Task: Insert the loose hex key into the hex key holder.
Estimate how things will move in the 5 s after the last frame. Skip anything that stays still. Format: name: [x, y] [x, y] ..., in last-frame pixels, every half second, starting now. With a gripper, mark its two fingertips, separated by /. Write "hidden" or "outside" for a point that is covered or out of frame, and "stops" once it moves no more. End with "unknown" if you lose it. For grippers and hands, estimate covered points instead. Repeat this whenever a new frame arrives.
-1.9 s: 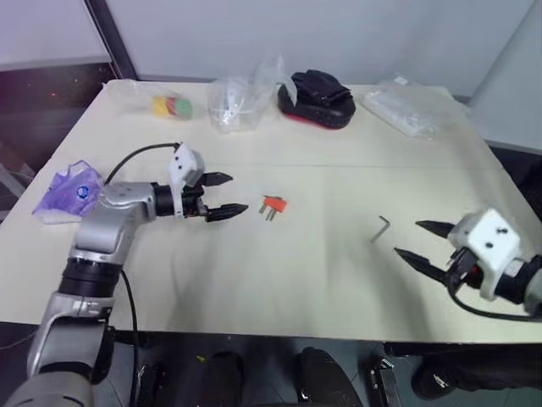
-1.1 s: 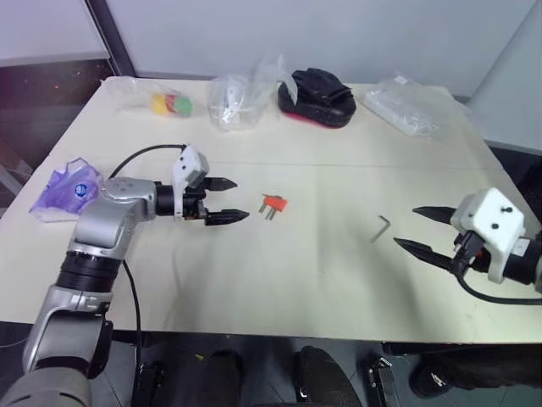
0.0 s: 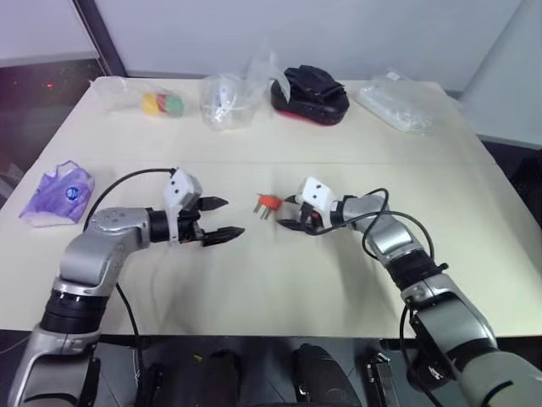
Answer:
orange hex key holder: [268, 204] [266, 204] [262, 205] [267, 187] [273, 169] [276, 165] [276, 162] [281, 159] [284, 160] [275, 164] [274, 167]
left gripper: [229, 202]/[246, 229] [225, 201]/[243, 228] [224, 200]/[242, 227] [236, 171]/[252, 198] [248, 142]/[261, 169] [271, 143]/[281, 172] [279, 148]/[289, 171] [290, 160]/[296, 166] [295, 162]/[299, 167] [286, 165]/[290, 171] [284, 168]/[288, 173]
right gripper: [283, 200]/[276, 221] [280, 193]/[272, 213] [272, 198]/[267, 211] [278, 187]/[274, 186] [284, 175]/[282, 162] [289, 172]/[287, 156] [291, 171]/[289, 153] [296, 167]/[294, 148] [294, 189]/[294, 150] [375, 171]/[350, 180] [397, 190]/[368, 201]

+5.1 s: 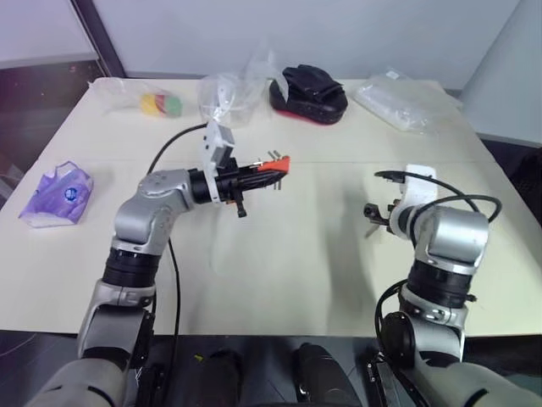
loose metal hex key: [374, 225] hidden hidden hidden [368, 223] hidden hidden hidden hidden hidden [335, 159]
right gripper: [398, 196]/[369, 205] [393, 208]/[363, 210] [392, 210]/[367, 213] [392, 211]/[370, 214] [394, 208]/[373, 210] [383, 212]/[364, 212] [378, 218]/[360, 215] [371, 220]/[362, 219] [370, 220]/[366, 220] [377, 205]/[373, 205] [350, 168]/[345, 169]

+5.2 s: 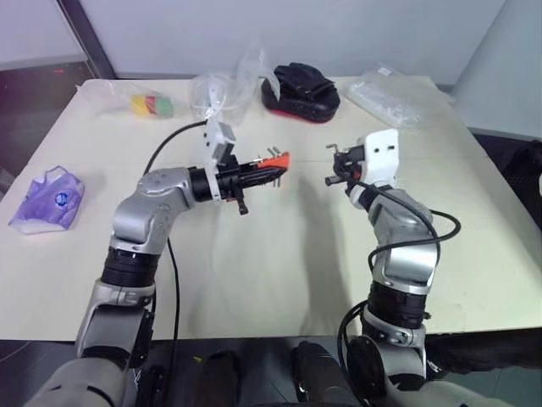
orange hex key holder: [274, 164] [277, 157] [280, 156] [281, 158] [280, 158] [280, 158] [281, 158] [281, 158] [285, 162] [294, 184] [295, 215]
loose metal hex key: [335, 159] [313, 133] [293, 122] [291, 113] [292, 121] [292, 127] [291, 138] [292, 153] [296, 165] [304, 187] [304, 216]
left gripper: [284, 165]/[288, 170] [287, 158]/[291, 163] [289, 156]/[293, 161] [289, 159]/[294, 165] [289, 159]/[293, 165] [288, 159]/[293, 165] [288, 159]/[293, 165] [289, 159]/[293, 165] [293, 162]/[297, 168] [301, 184]/[306, 187] [303, 215]/[309, 212]
right gripper: [339, 153]/[335, 155] [315, 123]/[310, 126] [295, 110]/[289, 114] [292, 99]/[287, 104] [294, 107]/[290, 111] [294, 114]/[289, 118] [299, 130]/[291, 134] [314, 155]/[298, 163] [329, 179]/[304, 193] [350, 195]/[316, 214] [366, 201]/[329, 219]

